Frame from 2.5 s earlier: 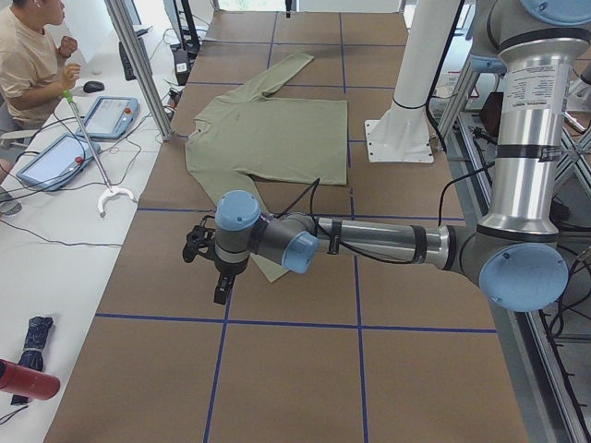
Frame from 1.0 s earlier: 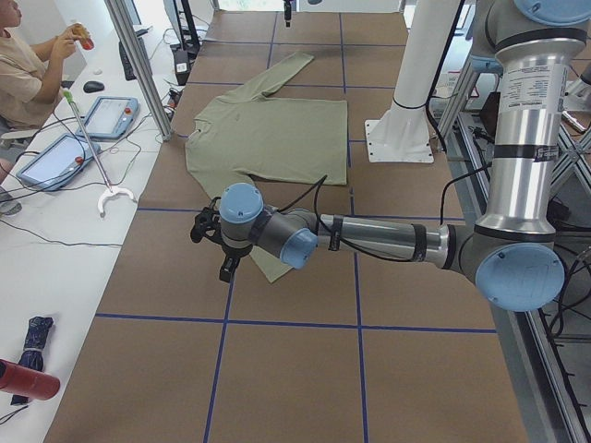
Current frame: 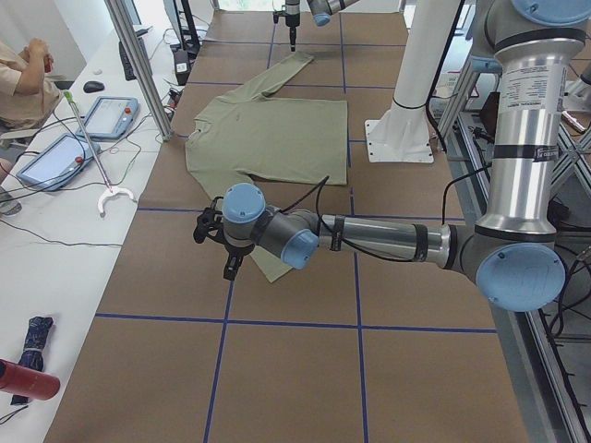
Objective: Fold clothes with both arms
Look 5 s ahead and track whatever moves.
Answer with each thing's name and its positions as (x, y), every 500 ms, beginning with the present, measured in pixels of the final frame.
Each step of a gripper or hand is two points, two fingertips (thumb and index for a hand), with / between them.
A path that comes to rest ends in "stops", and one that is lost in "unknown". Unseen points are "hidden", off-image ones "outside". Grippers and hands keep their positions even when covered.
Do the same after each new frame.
small drink bottle with red label: (45, 61) (41, 63) (41, 63) (34, 52) (27, 38) (19, 25) (16, 21) (14, 20) (12, 19) (24, 23) (41, 29)
hand on the left: (43, 45)/(40, 41) (32, 44)/(25, 41) (32, 45)/(25, 41) (34, 44)/(30, 41) (36, 44)/(36, 41) (38, 43)/(41, 41) (34, 40)/(39, 39) (29, 36)/(34, 35) (23, 32)/(29, 31) (29, 36)/(34, 37) (38, 43)/(43, 45)
hand on the right: (47, 57)/(52, 60) (42, 56)/(47, 59) (42, 55)/(46, 59) (34, 45)/(39, 47) (24, 32)/(31, 31) (15, 19)/(23, 16) (11, 16)/(20, 12) (10, 16)/(18, 11) (8, 15)/(16, 9) (20, 19)/(28, 14) (36, 25)/(43, 20)
robot's right gripper: (294, 53)/(294, 47) (297, 54)/(298, 48) (300, 55)/(301, 50) (299, 55)/(300, 51) (298, 54)/(298, 54) (289, 49)/(289, 49) (262, 63)/(262, 63) (239, 93)/(239, 93) (247, 136)/(248, 136) (248, 150)/(248, 150) (241, 151)/(249, 146)

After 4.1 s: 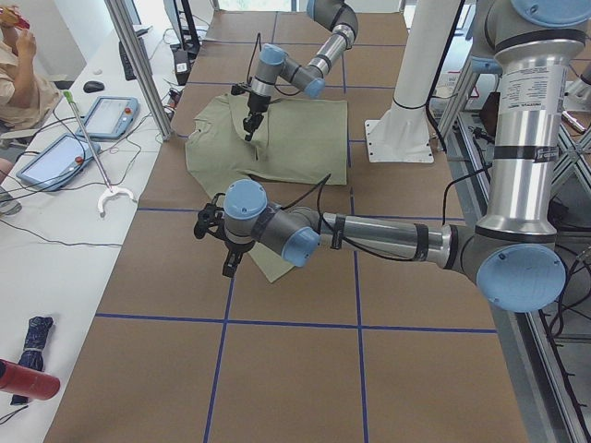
small drink bottle with red label: (12, 18) (28, 24) (44, 30) (61, 36) (98, 26) hidden hidden hidden hidden hidden hidden
hand on the left: (22, 31)/(28, 30) (31, 38)/(36, 38) (41, 44)/(45, 46) (50, 51)/(53, 54) (62, 69)/(66, 74) (69, 76)/(73, 81) (73, 76)/(77, 80) (72, 76)/(76, 81) (71, 76)/(75, 82) (74, 76)/(79, 79) (79, 76)/(85, 75)
hand on the right: (7, 15)/(16, 9) (23, 20)/(31, 15) (39, 26)/(47, 21) (55, 31)/(63, 27) (92, 21)/(98, 16) (95, 37)/(100, 34) (75, 68)/(82, 69) (66, 77)/(72, 79) (55, 85)/(61, 87) stops
robot's left gripper: (231, 270)/(243, 242) (231, 268)/(243, 240) (235, 263)/(248, 237) (250, 273)/(259, 247) (258, 286)/(265, 261) (263, 285)/(270, 264) (267, 285)/(272, 267) (269, 284)/(273, 271) (271, 279)/(272, 277) (268, 256)/(268, 256) (251, 179)/(251, 179)
robot's right gripper: (248, 142)/(248, 141) (247, 151)/(247, 150) (242, 147)/(252, 143) (255, 118)/(265, 113) (266, 87)/(274, 82) (266, 75)/(273, 70) (266, 70)/(273, 65) (266, 69)/(274, 63) (267, 67)/(274, 62) (267, 65)/(274, 60) (268, 61)/(273, 54)

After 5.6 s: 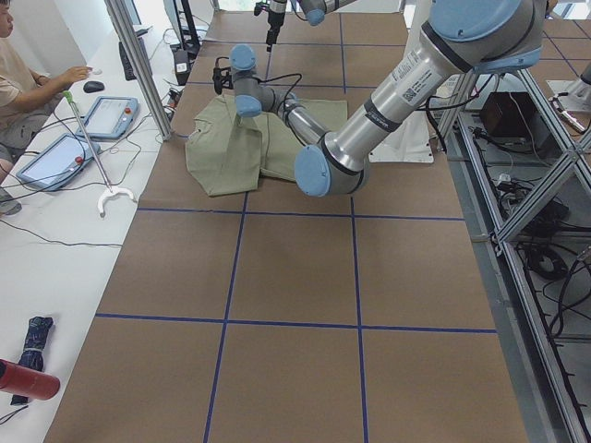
hand on the left: (84, 75)/(91, 69) (77, 65)/(85, 62) (71, 57)/(78, 55) (67, 64)/(74, 63) (63, 72)/(70, 70) (57, 76)/(62, 75) (49, 79)/(54, 79) (44, 81)/(48, 83) (46, 81)/(51, 83) (49, 80)/(54, 83) (54, 83)/(59, 87)
hand on the right: (56, 80)/(64, 80) (61, 59)/(68, 65) (66, 39)/(71, 51) (66, 48)/(73, 52) (67, 56)/(75, 52) (64, 66)/(71, 64) (60, 76)/(67, 76) (57, 84)/(64, 87) (57, 82)/(63, 86) (56, 80)/(63, 85) (56, 72)/(63, 75)
robot's left gripper: (245, 99)/(245, 99) (260, 81)/(260, 80) (268, 80)/(268, 80) (273, 79)/(273, 78) (277, 82)/(277, 67) (280, 97)/(280, 78) (282, 114)/(283, 95) stops
robot's right gripper: (270, 53)/(275, 45) (271, 51)/(275, 44) (272, 49)/(277, 42) (272, 48)/(278, 42) (273, 50)/(278, 44) (290, 70)/(296, 66) (319, 94)/(325, 88) (335, 102)/(341, 96) (341, 106)/(346, 101) stops

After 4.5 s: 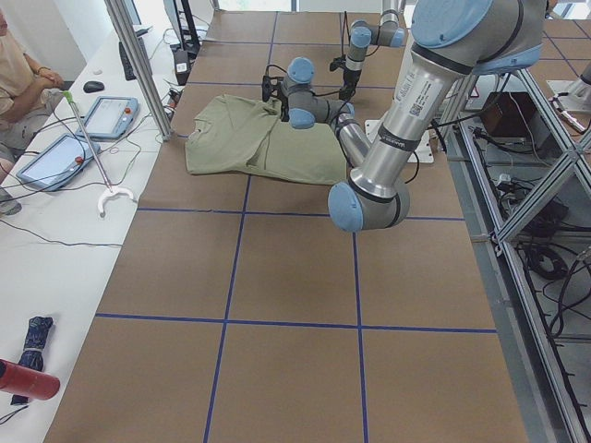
hand on the left: (49, 80)/(54, 83) (54, 83)/(60, 87) (56, 86)/(62, 90) (54, 89)/(60, 93) (54, 93)/(61, 97) (54, 95)/(60, 99) (51, 94)/(57, 98) (42, 91)/(49, 95) (33, 88)/(41, 91) (30, 83)/(38, 87) (26, 79)/(34, 84)
hand on the right: (56, 80)/(63, 85) (56, 72)/(63, 74) (44, 49)/(47, 48) (26, 20)/(25, 14) (57, 46)/(67, 41) (72, 66)/(87, 62) (58, 73)/(69, 72) (44, 76)/(54, 78) (31, 80)/(39, 84) (26, 79)/(35, 84) (24, 78)/(32, 82)
robot's left gripper: (282, 118)/(283, 97) (282, 118)/(283, 97) (283, 119)/(283, 98) (297, 144)/(295, 123) (330, 171)/(324, 154) (338, 179)/(332, 163) (342, 185)/(336, 170) (344, 188)/(338, 175) (343, 185)/(340, 177) (344, 182)/(343, 179) (348, 183)/(346, 178)

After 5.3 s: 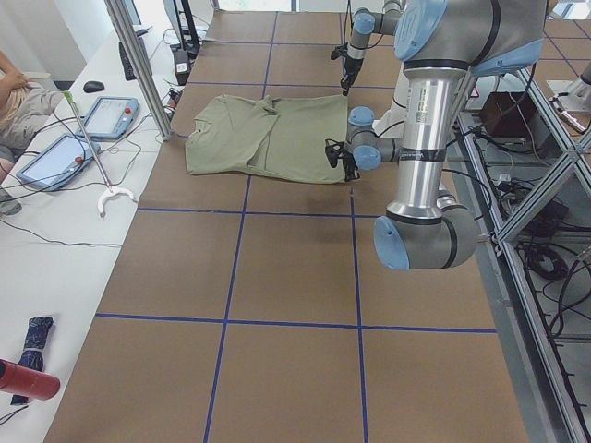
olive green long-sleeve shirt: (269, 138) (273, 135) (279, 135) (269, 137) (262, 138) (257, 138) (252, 138) stops
hand on the left: (23, 78)/(30, 83) (21, 79)/(28, 85) (20, 80)/(26, 86) (23, 81)/(31, 87) (31, 86)/(39, 91) (41, 93)/(47, 96) (50, 100)/(56, 102) stops
hand on the right: (23, 77)/(30, 81) (24, 77)/(32, 81) (24, 78)/(32, 81) (24, 76)/(32, 81) (29, 75)/(36, 80) (36, 75)/(42, 81) (43, 74)/(48, 81) (39, 64)/(41, 69) (30, 51)/(29, 51) (21, 37)/(16, 34) (17, 31)/(11, 27)
robot's left gripper: (347, 180)/(347, 180) (361, 166)/(361, 166) (372, 144)/(372, 144) (324, 141)/(324, 140) (264, 152)/(264, 151) (231, 155)/(231, 155) (223, 167)/(223, 167) (222, 173)/(222, 167) (224, 165)/(225, 157) (230, 158)/(230, 151) (230, 160)/(231, 152)
robot's right gripper: (345, 96)/(346, 96) (348, 93)/(348, 93) (355, 80)/(355, 79) (323, 75)/(324, 75) (275, 72)/(275, 72) (249, 79)/(249, 79) (242, 88)/(243, 88) (238, 91)/(241, 89) (253, 82)/(258, 79) (276, 90)/(281, 88) (278, 97)/(286, 95)

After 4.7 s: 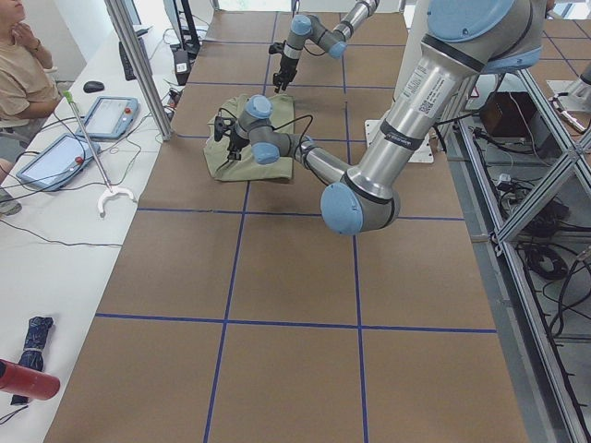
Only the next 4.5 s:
olive green long-sleeve shirt: (250, 138) (250, 138) (250, 138) (252, 138) (255, 137) (257, 136) (283, 126) (308, 117) (319, 114) (319, 114)
robot's left gripper: (230, 158)/(230, 151) (231, 160)/(231, 152) (231, 161)/(231, 153) (231, 161)/(231, 154) (230, 162)/(230, 154) (232, 159)/(232, 152) (250, 150)/(249, 142) (276, 136)/(275, 126) (306, 136)/(302, 116) (320, 150)/(314, 133)
robot's right gripper: (277, 94)/(284, 91) (279, 97)/(286, 96) (282, 97)/(289, 96) (285, 99)/(291, 98) (289, 98)/(289, 98) (302, 92)/(302, 92) (335, 90)/(335, 90) (373, 84)/(373, 84) (386, 88)/(389, 85) (349, 87)/(359, 80)

